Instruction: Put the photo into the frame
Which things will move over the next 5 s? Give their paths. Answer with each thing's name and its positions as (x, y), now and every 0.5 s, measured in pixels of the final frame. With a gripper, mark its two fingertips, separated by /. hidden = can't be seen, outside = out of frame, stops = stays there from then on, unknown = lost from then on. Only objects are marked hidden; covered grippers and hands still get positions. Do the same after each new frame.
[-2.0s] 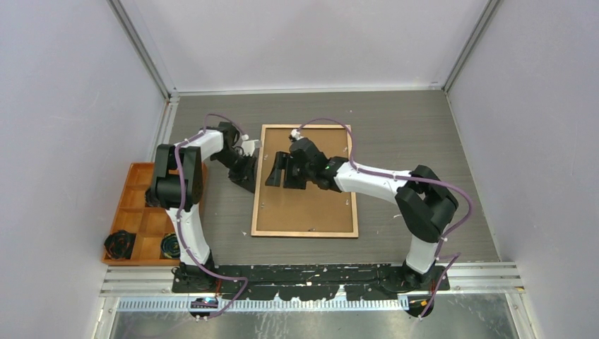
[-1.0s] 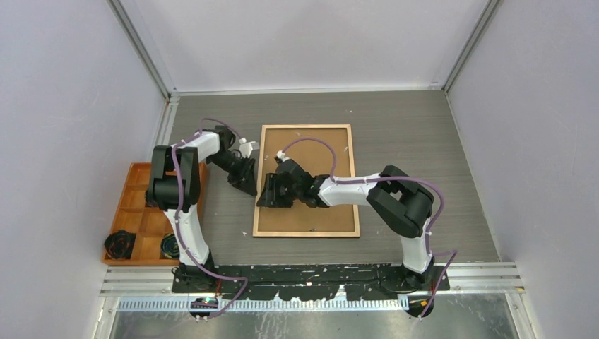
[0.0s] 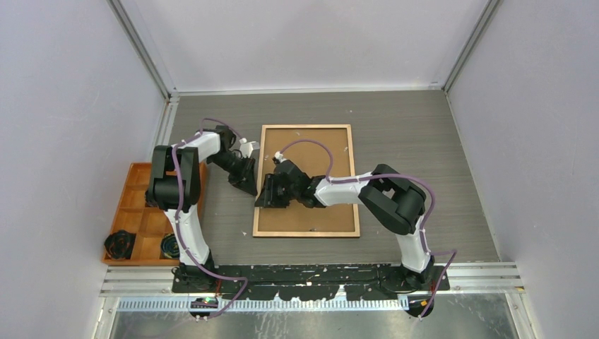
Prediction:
robot's left gripper: (256, 194)/(257, 194) (257, 194)/(258, 194) (257, 182)/(258, 182) (259, 179)/(260, 178) (259, 179)/(260, 178) (259, 179)/(260, 178) (259, 179)/(260, 178) (259, 179)/(260, 179) (252, 179)/(256, 179) (255, 201)/(258, 203) (281, 222)/(284, 226)
robot's right gripper: (256, 205)/(264, 205) (256, 204)/(263, 205) (271, 174)/(280, 177) (268, 161)/(277, 164) (263, 156)/(271, 159) (261, 155)/(268, 158) (260, 154)/(267, 157) (259, 154)/(267, 157) (314, 124)/(329, 138) (354, 147)/(369, 164) (320, 124)/(336, 137)

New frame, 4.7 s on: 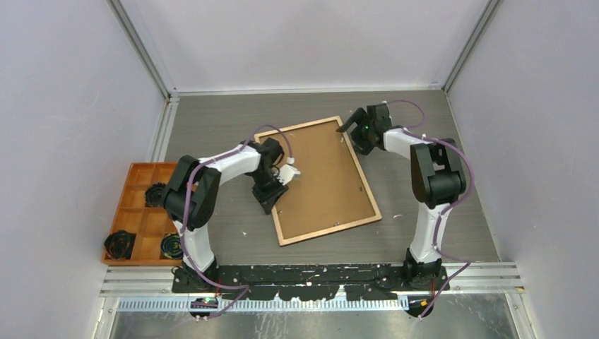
wooden picture frame: (314, 178) (314, 181) (314, 181) (314, 181) (327, 189) (333, 194) stops
robot's left gripper: (267, 209)/(270, 212) (295, 221)/(300, 232) (242, 139)/(251, 143) (241, 161)/(249, 162) (253, 192)/(258, 195) (252, 186)/(258, 189) (265, 188)/(267, 188) stops
robot's right gripper: (337, 132)/(352, 148) (317, 122)/(336, 134) (369, 150)/(388, 167) (368, 187)/(386, 207) (376, 174)/(394, 193) (363, 159)/(380, 176) (299, 172)/(314, 182) (267, 176)/(278, 186) stops

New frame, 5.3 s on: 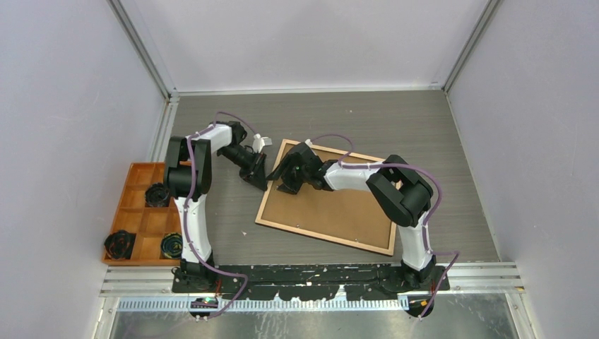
wooden picture frame: (333, 194) (333, 194) (333, 194) (333, 194) (333, 194) (333, 194) (333, 194) (331, 189) (327, 184) stops
robot's left gripper: (266, 189)/(267, 189) (266, 189)/(267, 189) (266, 189)/(267, 189) (266, 189)/(267, 189) (266, 189)/(267, 189) (266, 189)/(267, 189) (256, 197)/(258, 198) (258, 207)/(260, 209) (276, 238)/(278, 242) (277, 198)/(281, 205) (251, 165)/(257, 167)
robot's right gripper: (269, 178)/(279, 187) (268, 176)/(279, 185) (267, 177)/(277, 185) (266, 177)/(275, 186) (266, 178)/(275, 186) (273, 166)/(286, 177) (385, 150)/(398, 172) (387, 171)/(400, 193) (358, 127)/(373, 145) (384, 122)/(401, 141) (384, 184)/(401, 204)

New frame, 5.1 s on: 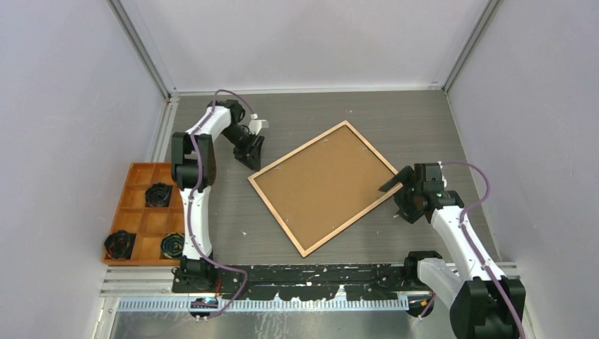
robot's left gripper: (254, 168)/(260, 169) (259, 184)/(262, 185) (263, 212)/(266, 212) (268, 197)/(271, 197) stops
robot's right gripper: (381, 190)/(397, 211) (370, 181)/(384, 202) (374, 152)/(387, 173) (360, 151)/(375, 168) (288, 182)/(304, 193) (271, 183)/(283, 194) (266, 188)/(278, 199) (268, 189)/(278, 196) stops

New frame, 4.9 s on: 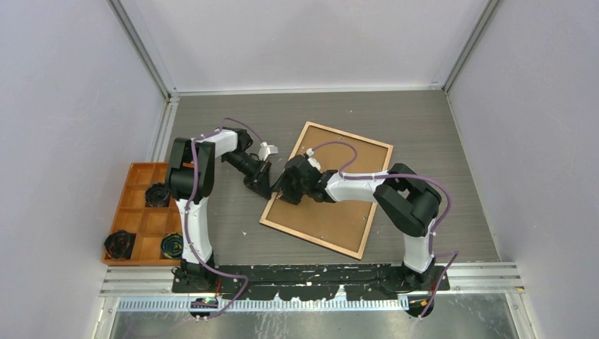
robot's left gripper: (270, 198)/(271, 198) (270, 198)/(271, 198) (270, 198)/(271, 198) (270, 198)/(271, 198) (269, 199)/(270, 199) (265, 200)/(266, 201) (272, 214)/(273, 214) (272, 186)/(275, 188) (283, 181)/(287, 179) stops
robot's right gripper: (271, 190)/(281, 197) (272, 190)/(281, 196) (272, 189)/(280, 196) (274, 189)/(281, 195) (280, 177)/(292, 188) (374, 144)/(389, 165) (375, 167)/(390, 187) (375, 143)/(390, 162) (309, 141)/(320, 152) (295, 147)/(304, 155) (293, 149)/(300, 157)

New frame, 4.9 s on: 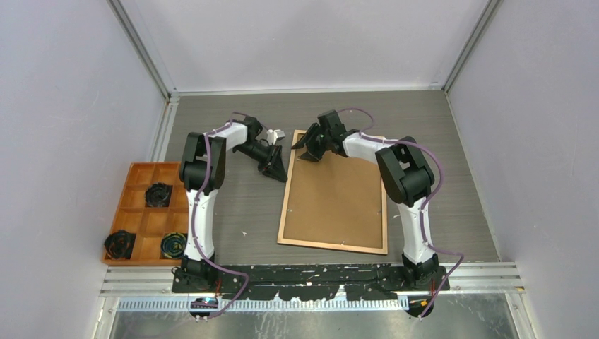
robot's left gripper: (285, 180)/(288, 179) (286, 181)/(288, 180) (286, 180)/(288, 180) (285, 180)/(288, 180) (286, 180)/(288, 180) (285, 180)/(288, 180) (286, 180)/(288, 180) (286, 180)/(288, 180) (267, 174)/(275, 171) (230, 169)/(242, 162) (230, 172)/(244, 167)
robot's right gripper: (293, 149)/(301, 157) (290, 150)/(297, 158) (289, 149)/(297, 157) (288, 150)/(296, 157) (324, 132)/(333, 141) (327, 135)/(335, 143) (328, 133)/(334, 139) (327, 132)/(334, 138) (308, 142)/(322, 148) (281, 175)/(297, 174) (284, 181)/(296, 180)

